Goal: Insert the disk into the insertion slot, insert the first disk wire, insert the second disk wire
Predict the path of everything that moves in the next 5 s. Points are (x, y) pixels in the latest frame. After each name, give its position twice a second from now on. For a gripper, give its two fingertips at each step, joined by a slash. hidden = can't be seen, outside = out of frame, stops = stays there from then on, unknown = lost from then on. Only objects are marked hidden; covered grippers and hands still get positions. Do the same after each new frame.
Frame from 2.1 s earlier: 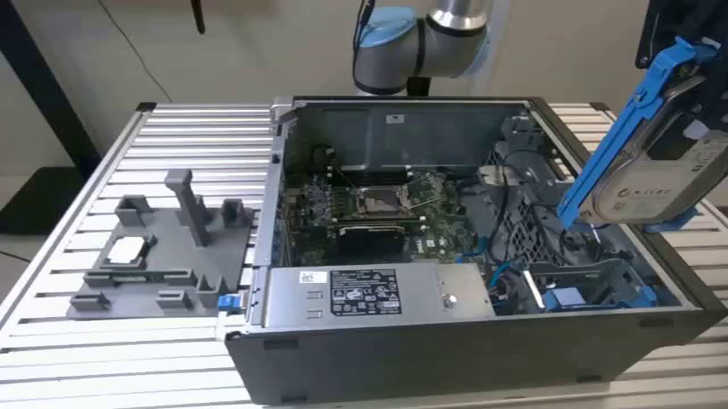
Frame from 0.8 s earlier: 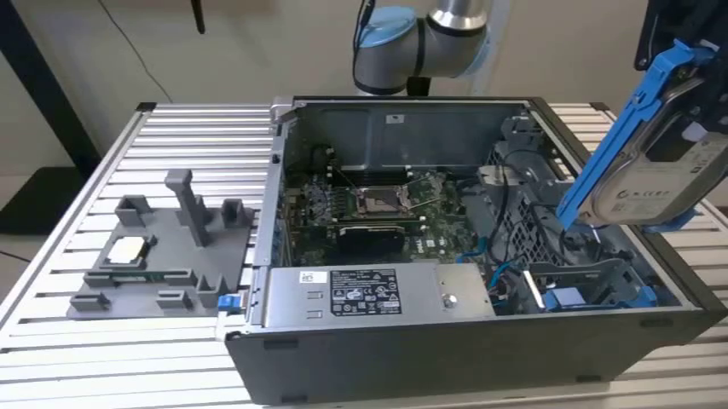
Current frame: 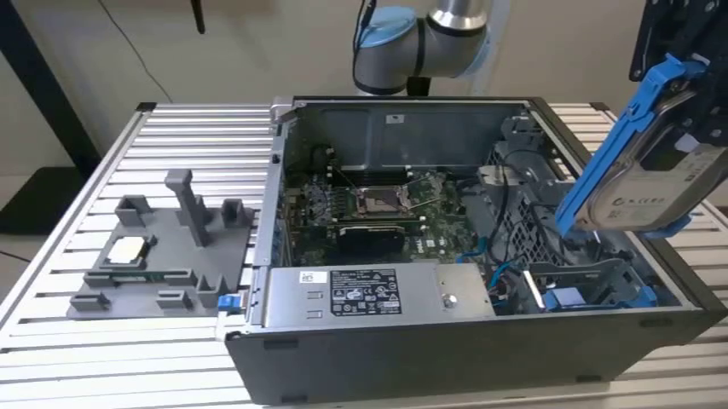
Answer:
hard disk in blue caddy: (667, 161) (664, 167) (662, 174) (659, 180) (657, 185) (655, 190) (654, 190) (653, 193) (650, 198) (647, 203) (643, 210)
gripper: (633, 149)/(652, 167) (631, 155)/(649, 173) (629, 161)/(647, 179) (627, 166)/(645, 185) (625, 172)/(642, 190) (623, 176)/(640, 195) (623, 176)/(640, 195) (622, 178)/(639, 196) (622, 182)/(639, 201) (619, 190)/(635, 209) (614, 197)/(630, 217)

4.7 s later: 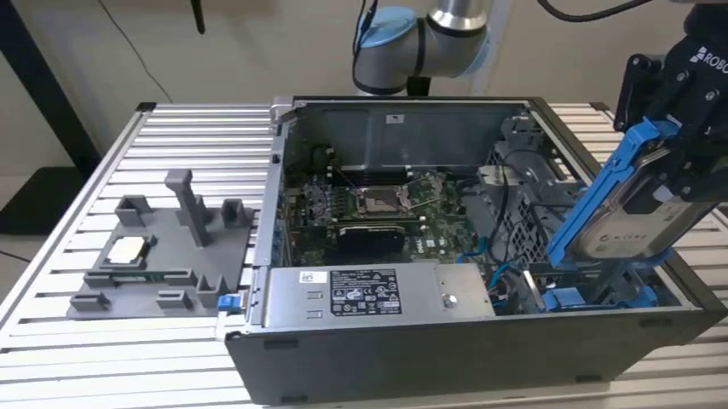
hard disk in blue caddy: (646, 206) (640, 212) (635, 218) (629, 224) (627, 226) (623, 230) (619, 234) (616, 238) stops
gripper: (617, 193)/(633, 212) (612, 200)/(627, 219) (607, 204)/(622, 223) (602, 210)/(617, 229) (599, 213)/(613, 232) (595, 218)/(609, 237) (591, 224)/(604, 243) (586, 231)/(599, 250) stops

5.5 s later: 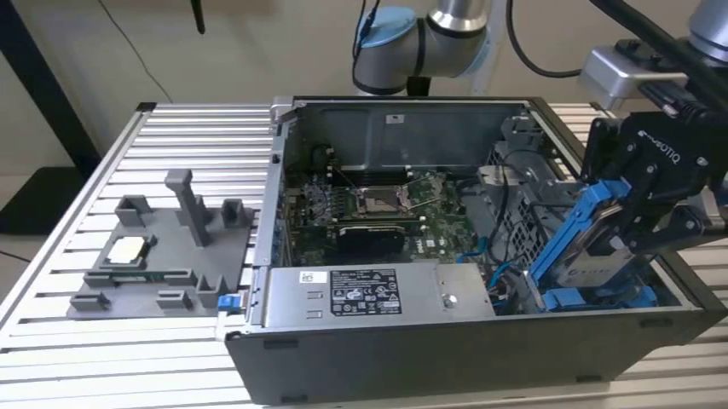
hard disk in blue caddy: (613, 243) (610, 252) (607, 258) (607, 259) (607, 259) (607, 258) (604, 255) (601, 255) (595, 262) (580, 285) (573, 294)
gripper: (585, 233)/(597, 252) (582, 230)/(600, 256) (583, 224)/(604, 255) (582, 223)/(603, 255) (579, 217)/(608, 261) (579, 220)/(605, 260) (583, 232)/(596, 252) (582, 231)/(594, 250) (580, 229)/(593, 250) (580, 225)/(596, 251) (583, 215)/(600, 241)

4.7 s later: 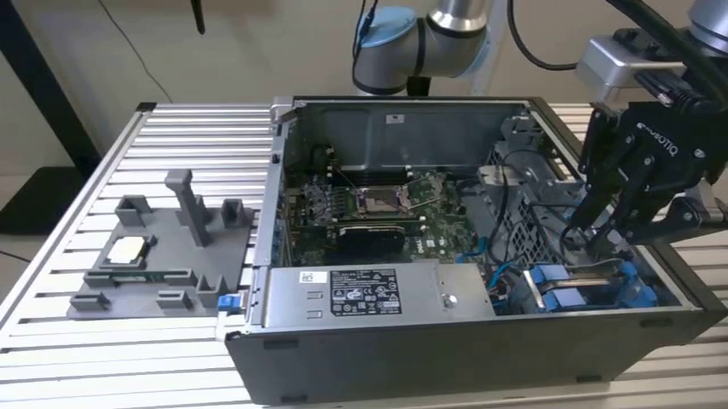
gripper: (581, 223)/(597, 248) (584, 211)/(601, 236) (579, 201)/(595, 225) (582, 197)/(597, 221) (581, 203)/(596, 226) (580, 205)/(592, 226) (580, 207)/(589, 222) stops

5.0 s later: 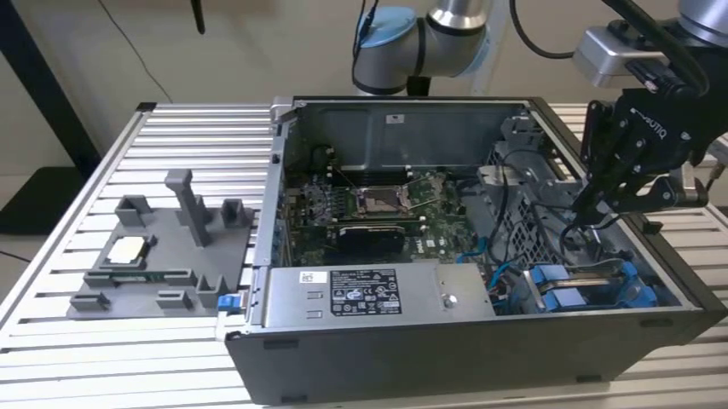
gripper: (582, 212)/(586, 219) (581, 213)/(585, 220) (580, 215)/(584, 222) (579, 217)/(583, 224) (579, 217)/(583, 224) (579, 217)/(583, 224) (578, 219)/(582, 226) (582, 222)/(587, 229) stops

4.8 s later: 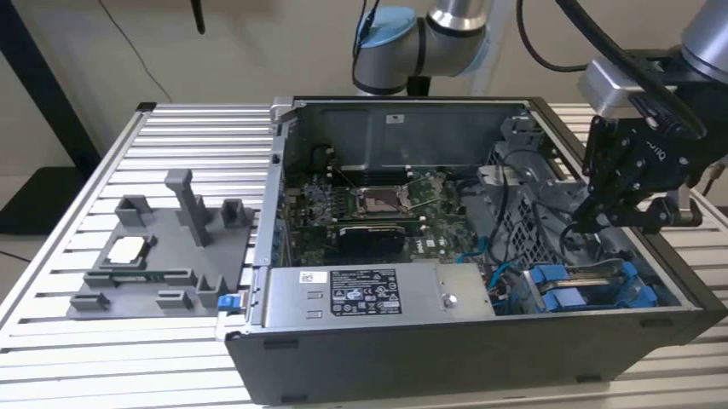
gripper: (582, 221)/(586, 228) (591, 227)/(595, 235) (600, 236)/(605, 243) (607, 244)/(612, 251) (605, 249)/(610, 257) (606, 253)/(611, 260) (605, 254)/(610, 262) (606, 255)/(611, 263) (604, 256)/(609, 264) stops

